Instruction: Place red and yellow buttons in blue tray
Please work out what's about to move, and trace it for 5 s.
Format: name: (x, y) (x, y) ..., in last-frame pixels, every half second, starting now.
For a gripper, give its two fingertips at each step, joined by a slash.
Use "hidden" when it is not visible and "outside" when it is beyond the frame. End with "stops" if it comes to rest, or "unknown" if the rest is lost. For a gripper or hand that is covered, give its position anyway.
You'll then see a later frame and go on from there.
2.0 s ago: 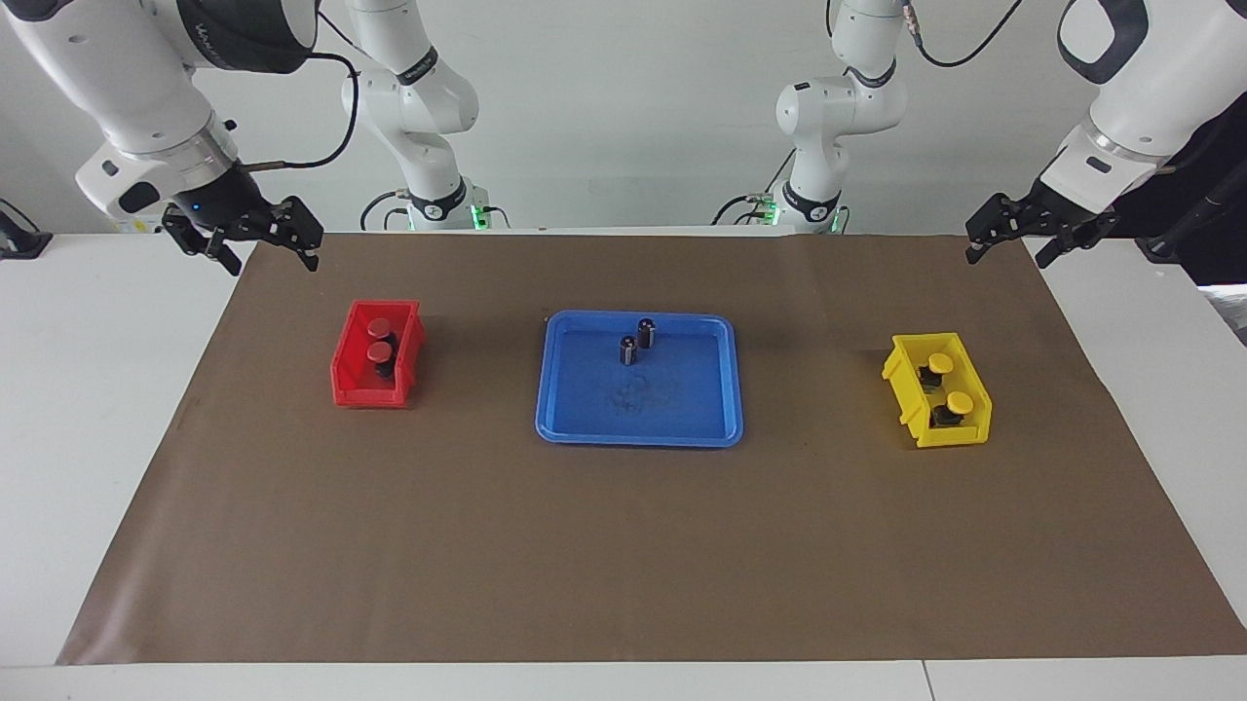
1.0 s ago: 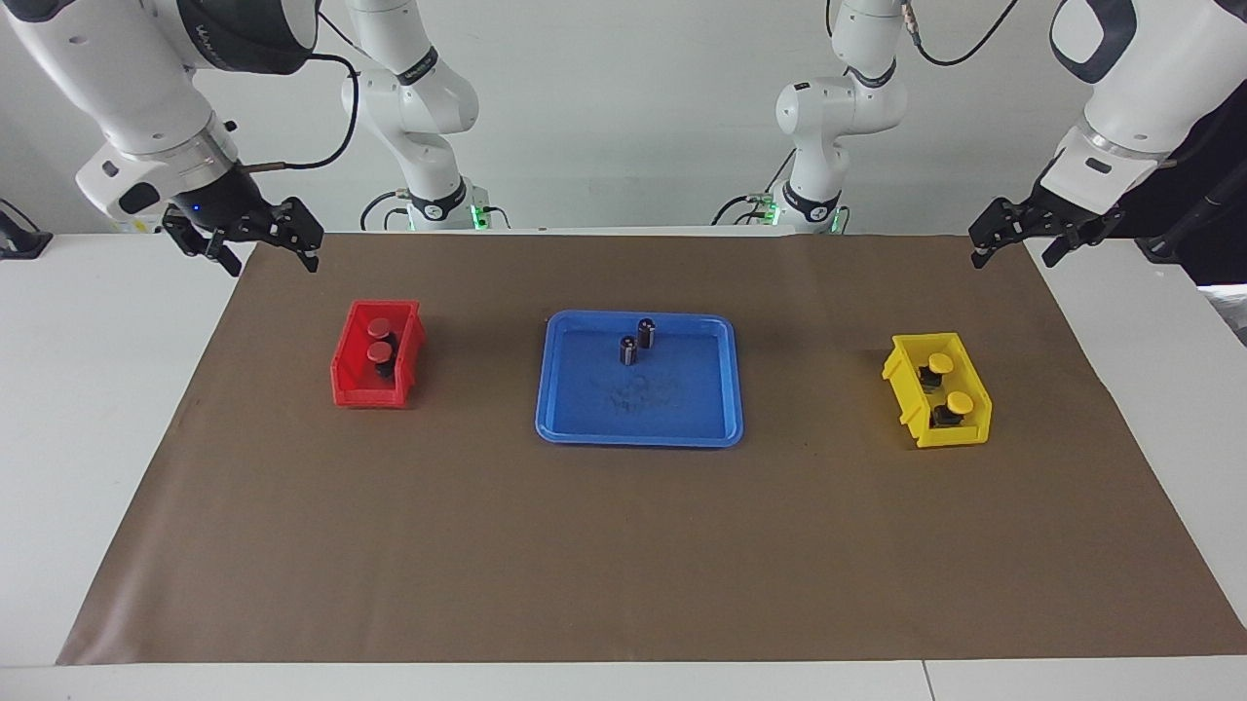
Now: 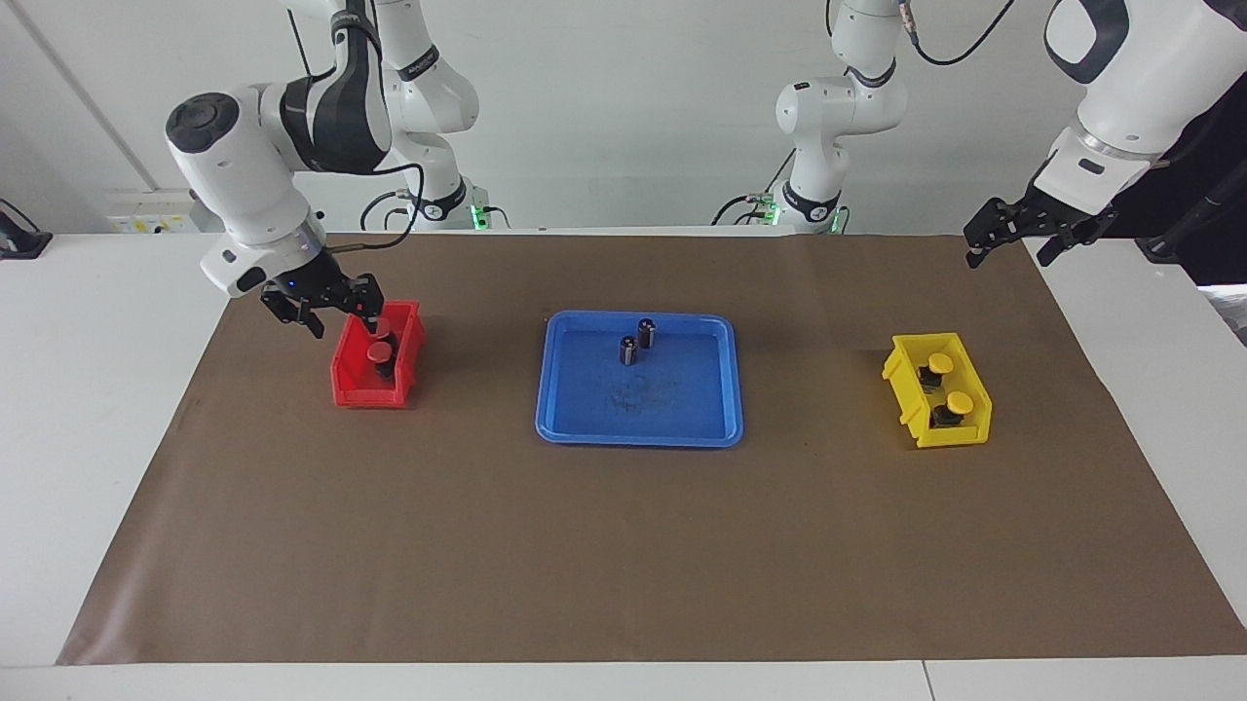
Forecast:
red push button: (382, 360) (382, 360) (382, 360) (382, 360) (382, 360) (382, 360) (382, 360) (382, 360) (376, 355) (434, 345) (560, 371)
robot's left gripper: (976, 262)/(1042, 260) (971, 262)/(1037, 260) (970, 261)/(1035, 259) (970, 261)/(1036, 259) (969, 262)/(1034, 260) (969, 262)/(1034, 259) (969, 263)/(1033, 259) (967, 261)/(1029, 257) (966, 260)/(1028, 256) (984, 299)/(1042, 293) (948, 363)/(995, 359)
robot's right gripper: (320, 332)/(371, 329) (347, 357)/(389, 355) (354, 357)/(392, 355) (359, 356)/(394, 354) (359, 356)/(394, 353) (356, 355)/(391, 353) (358, 354)/(391, 352) (363, 356)/(389, 354) (358, 348)/(382, 346) (397, 337)/(425, 334) (588, 364)/(614, 364)

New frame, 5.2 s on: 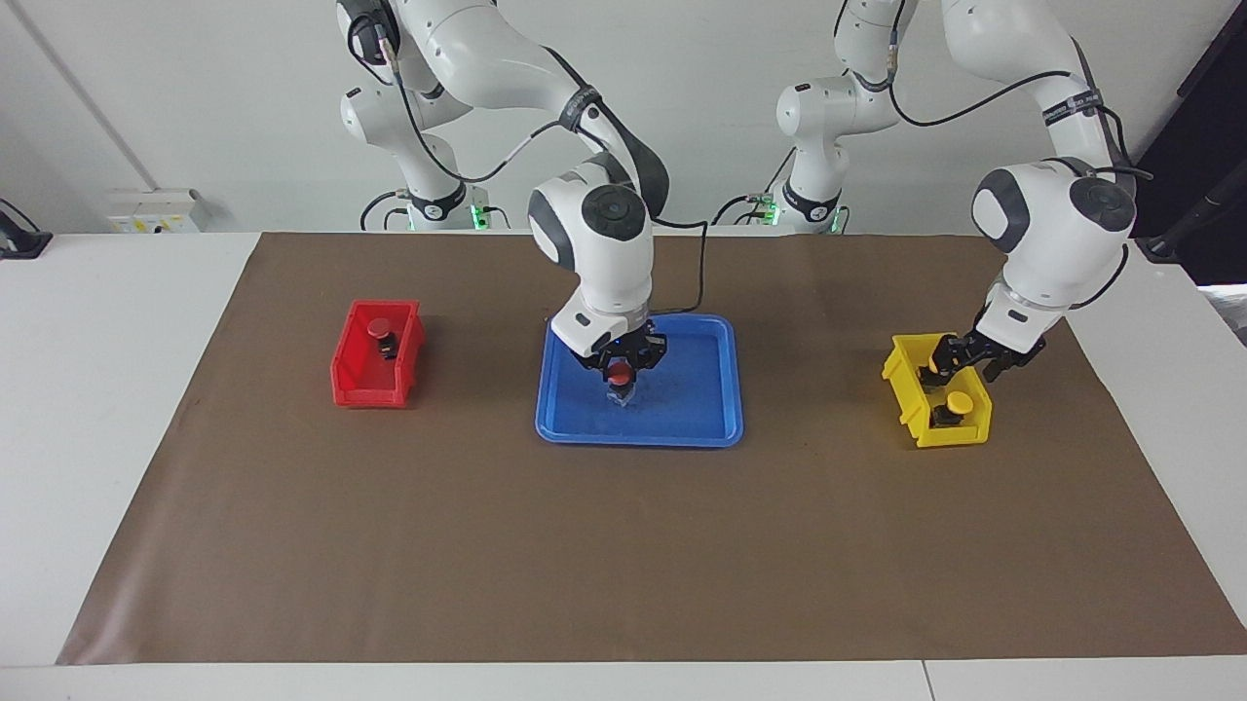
red push button: (384, 339) (384, 339) (384, 339) (384, 339) (384, 339) (384, 339) (384, 339) (384, 339) (379, 337) (399, 339) (463, 352)
yellow push button: (951, 411) (951, 411) (951, 411) (951, 411) (957, 406) (944, 383) (826, 370) (687, 377) (679, 396) stops
robot's left gripper: (945, 382)/(987, 379) (940, 407)/(982, 404) (937, 410)/(978, 407) (943, 410)/(978, 407) (952, 410)/(975, 408) (988, 374)/(1015, 372) (818, 358)/(844, 355) (677, 373)/(701, 371) (670, 397)/(693, 394) (669, 399)/(695, 395) (701, 375)/(755, 365)
robot's right gripper: (606, 378)/(631, 378) (612, 387)/(636, 387) (579, 381)/(621, 382) (377, 330)/(423, 327) (353, 317)/(390, 312) (361, 327)/(397, 321) (359, 334)/(395, 329) (363, 335)/(396, 331) (367, 336)/(390, 333) (359, 327)/(383, 323) (452, 345)/(478, 343)

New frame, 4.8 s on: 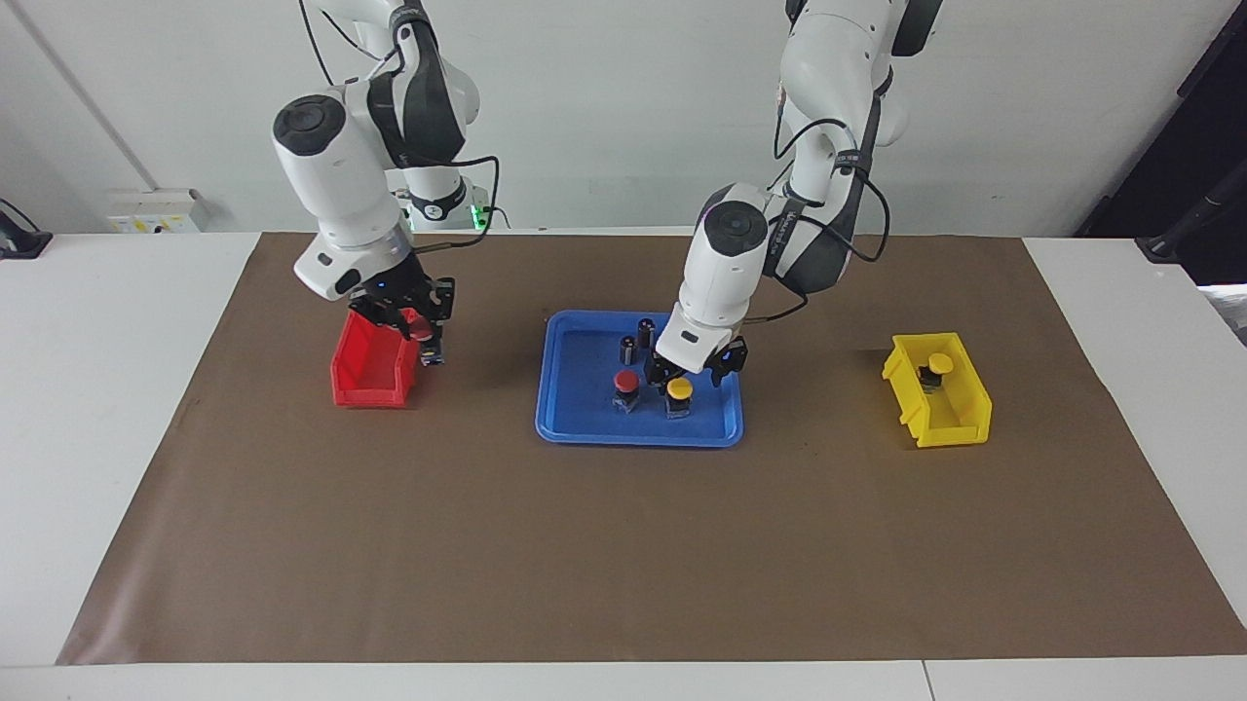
red push button: (425, 343) (506, 362) (562, 376) (568, 386) stops
yellow push button: (935, 372) (935, 372) (935, 372) (935, 372) (935, 372) (935, 372) (935, 372) (935, 372) (948, 365) (887, 361) (747, 375)
robot's left gripper: (663, 391)/(712, 383) (780, 365)/(838, 358) (938, 348)/(999, 349) (958, 358)/(1006, 357) (931, 359)/(973, 358) (925, 360)/(964, 357) (922, 366)/(960, 363) (923, 372)/(945, 370) (938, 366)/(961, 364) (872, 356)/(897, 354) (725, 374)/(748, 371)
robot's right gripper: (411, 336)/(437, 334) (498, 356)/(525, 356) (548, 376)/(573, 375) (553, 382)/(577, 381) (551, 383)/(574, 382) (540, 382)/(587, 380) (441, 351)/(503, 357) (322, 281)/(388, 290) (246, 260)/(316, 269) stops

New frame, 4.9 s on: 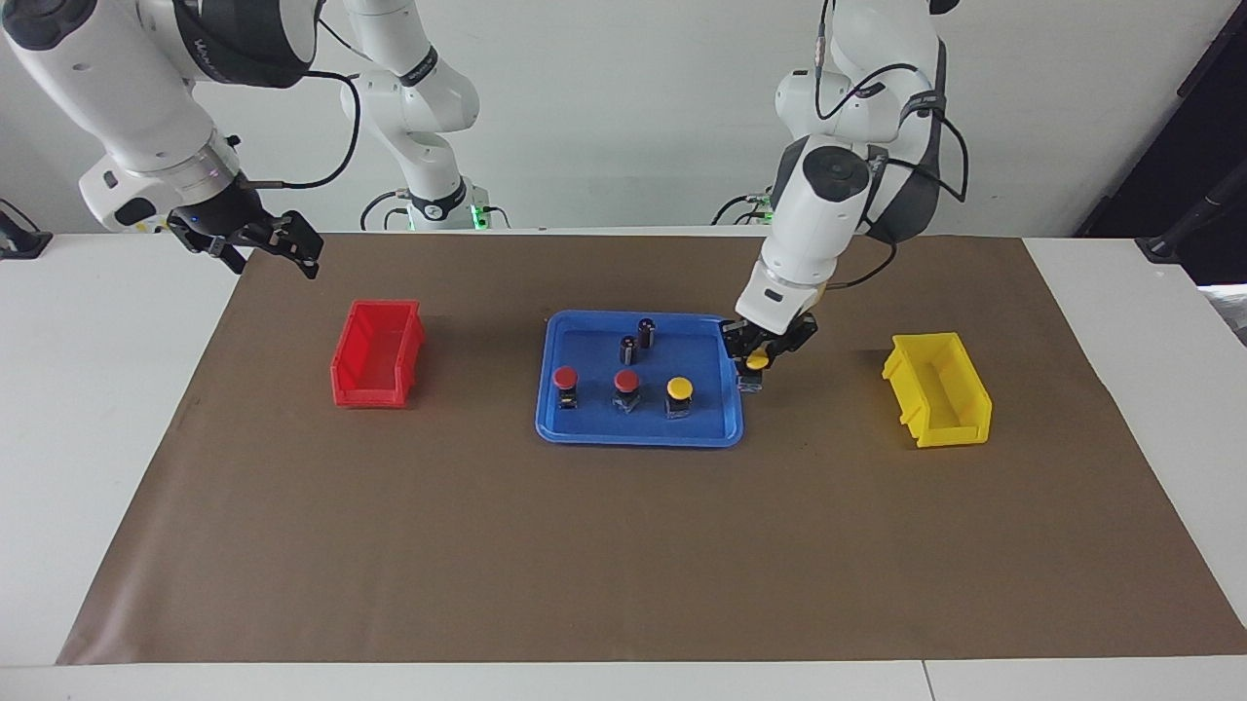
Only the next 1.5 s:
yellow push button: (752, 372) (721, 388) stops
robot's left gripper: (736, 369)/(760, 367) (707, 387)/(729, 384) (701, 388)/(729, 384) (724, 385)/(776, 374)

